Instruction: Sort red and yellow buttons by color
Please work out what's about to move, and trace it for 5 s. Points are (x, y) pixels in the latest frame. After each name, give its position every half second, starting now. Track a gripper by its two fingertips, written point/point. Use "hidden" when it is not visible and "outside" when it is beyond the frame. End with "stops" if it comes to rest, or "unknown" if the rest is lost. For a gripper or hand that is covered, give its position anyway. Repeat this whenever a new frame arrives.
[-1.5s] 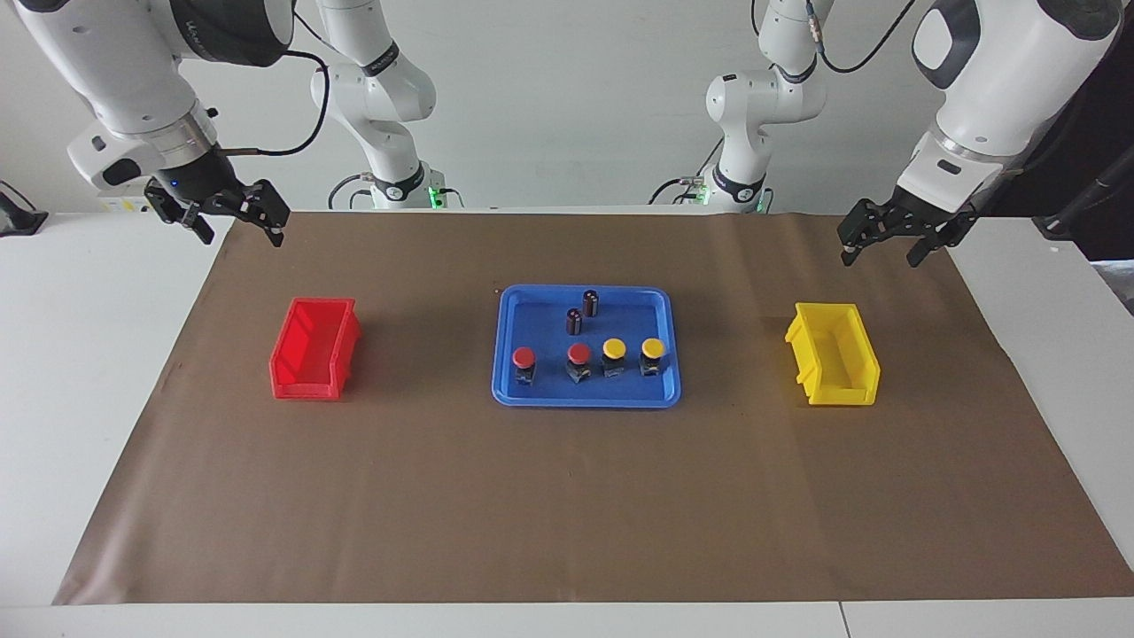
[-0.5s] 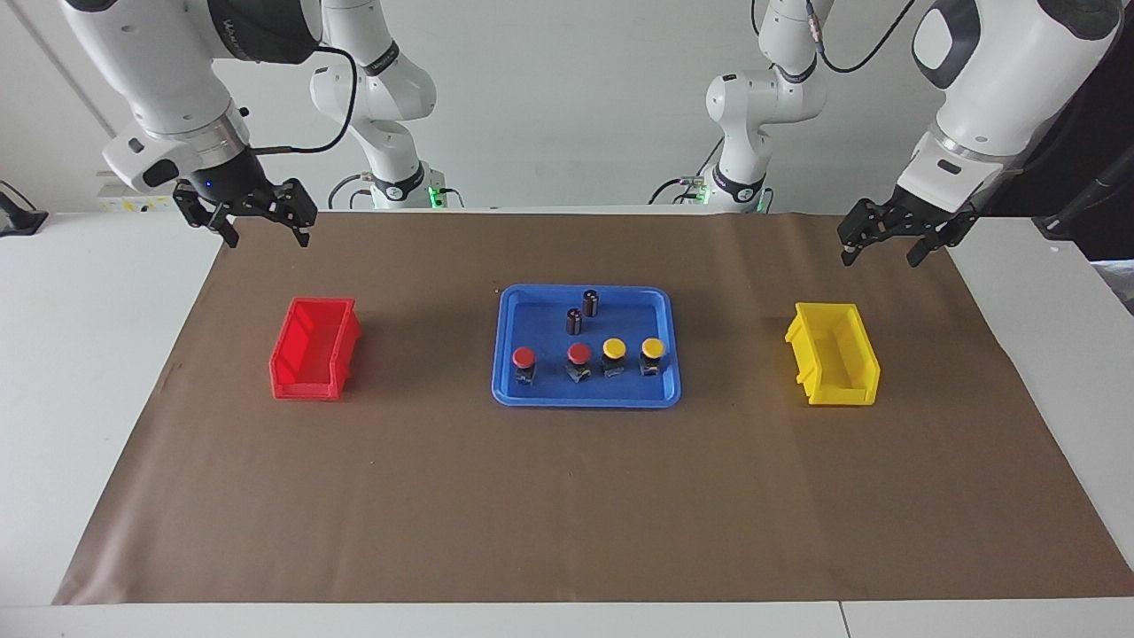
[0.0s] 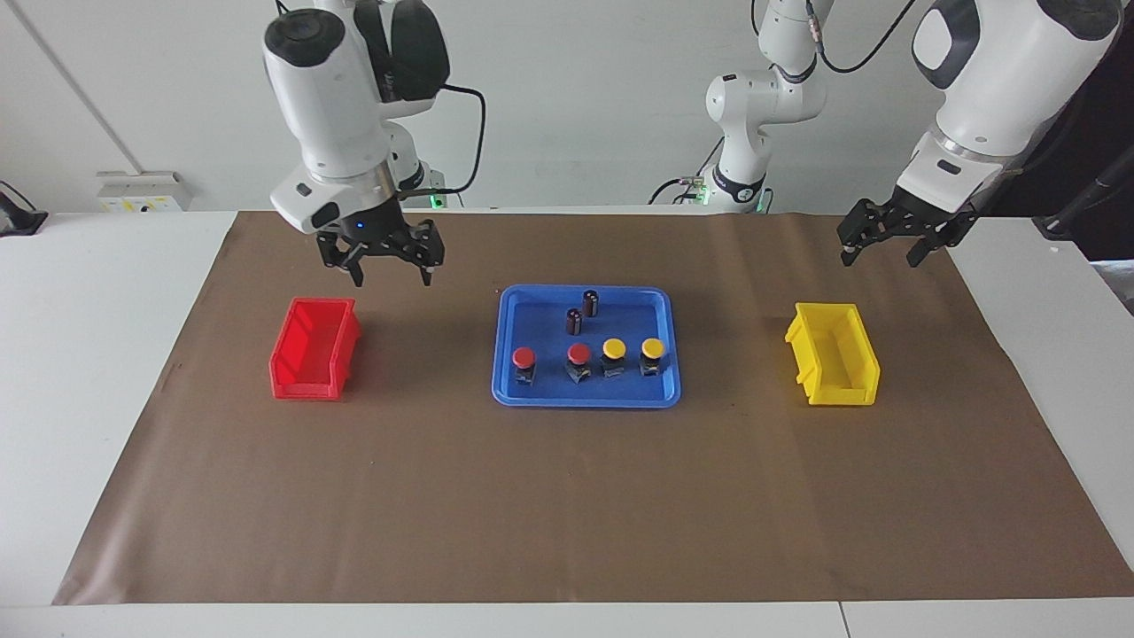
red push button: (524, 365) (524, 365) (524, 365) (524, 365) (516, 362) (392, 326) (305, 309) (308, 320) (314, 328) stops
yellow push button: (652, 356) (652, 356) (652, 356) (652, 356) (652, 356) (652, 356) (653, 356) (684, 339) (856, 331) (850, 335) (832, 337)
robot's left gripper: (850, 261)/(911, 261) (850, 261)/(911, 261) (850, 261)/(911, 261) (850, 261)/(911, 261) (759, 300)/(814, 299) (644, 344)/(682, 339) (642, 362)/(664, 358) (671, 345)/(692, 340) (847, 331)/(870, 330) (846, 335)/(868, 334) (824, 340)/(845, 340)
robot's right gripper: (362, 283)/(425, 282) (494, 348)/(547, 350) (497, 355)/(544, 356) (506, 358)/(539, 359) (508, 361)/(529, 362) (370, 319)/(394, 316) (290, 305)/(314, 302) (296, 317)/(319, 314) (300, 325)/(321, 322) (276, 316)/(320, 309) (440, 309)/(497, 305)

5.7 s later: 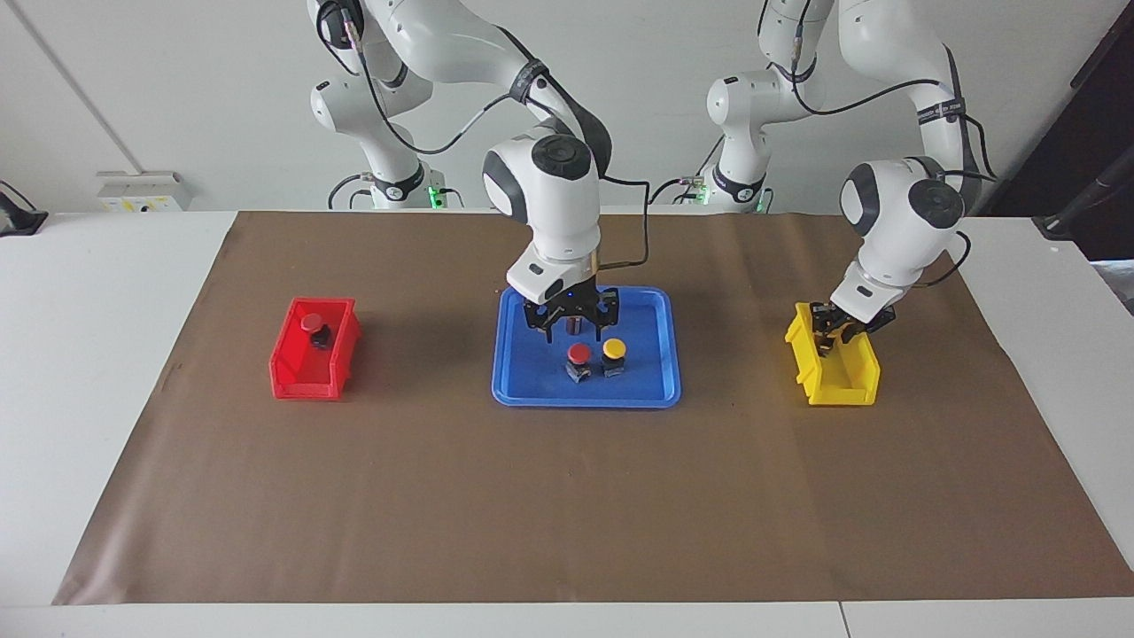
red push button: (579, 362) (579, 362) (577, 363) (533, 360) (370, 329) (298, 327) (305, 340) (313, 352) stops
yellow push button: (613, 356) (613, 356) (613, 356) (613, 356) (613, 356) (613, 356) (613, 356) (613, 356) (617, 356) (670, 334) (844, 330)
robot's left gripper: (820, 341)/(845, 341) (839, 334)/(881, 334) (866, 260)/(928, 262) (856, 232)/(919, 237) (723, 282)/(779, 284) (603, 340)/(650, 337) (596, 346)/(640, 343) (601, 351)/(638, 349) (609, 354)/(629, 352) (653, 332)/(676, 328) (839, 318)/(864, 317)
robot's right gripper: (552, 341)/(597, 340) (556, 357)/(597, 355) (561, 358)/(594, 356) (547, 362)/(569, 361) (321, 316)/(347, 312) (282, 324)/(306, 320) (291, 339)/(315, 334) (302, 351)/(325, 347) (297, 353)/(323, 348) (268, 336)/(323, 326) (212, 246)/(278, 242)

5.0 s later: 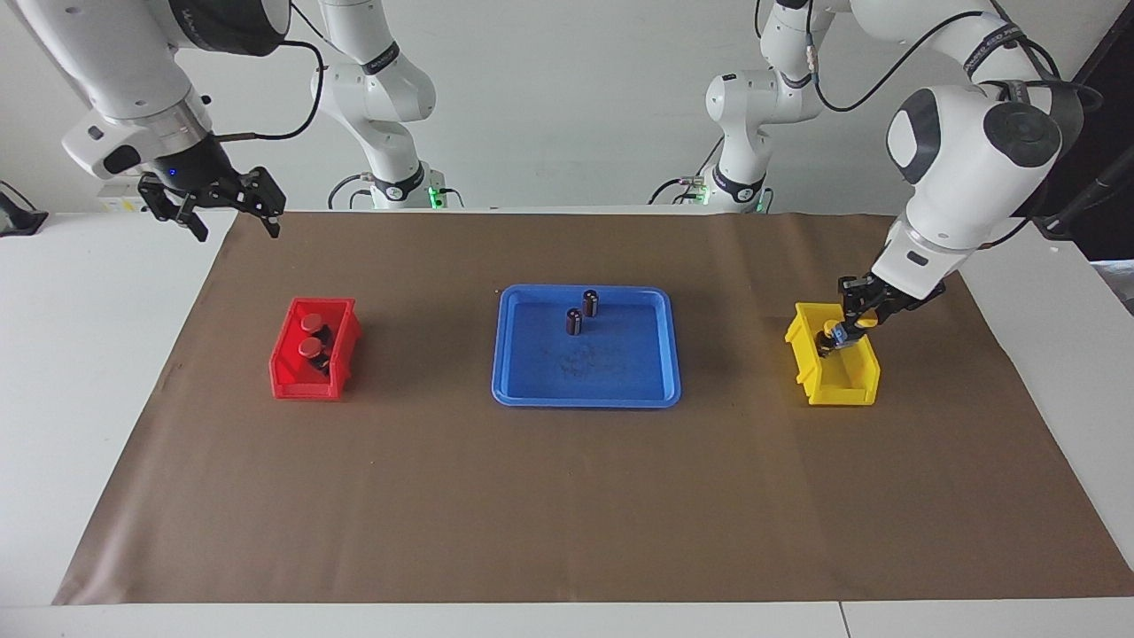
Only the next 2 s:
yellow push button: (852, 330) (849, 350) (843, 362) stops
robot's left gripper: (844, 319)/(869, 317) (852, 346)/(875, 345) (840, 357)/(862, 357) (832, 366)/(854, 366) (834, 366)/(864, 366)
robot's right gripper: (210, 243)/(276, 239) (186, 230)/(252, 231) (197, 238)/(262, 238) stops

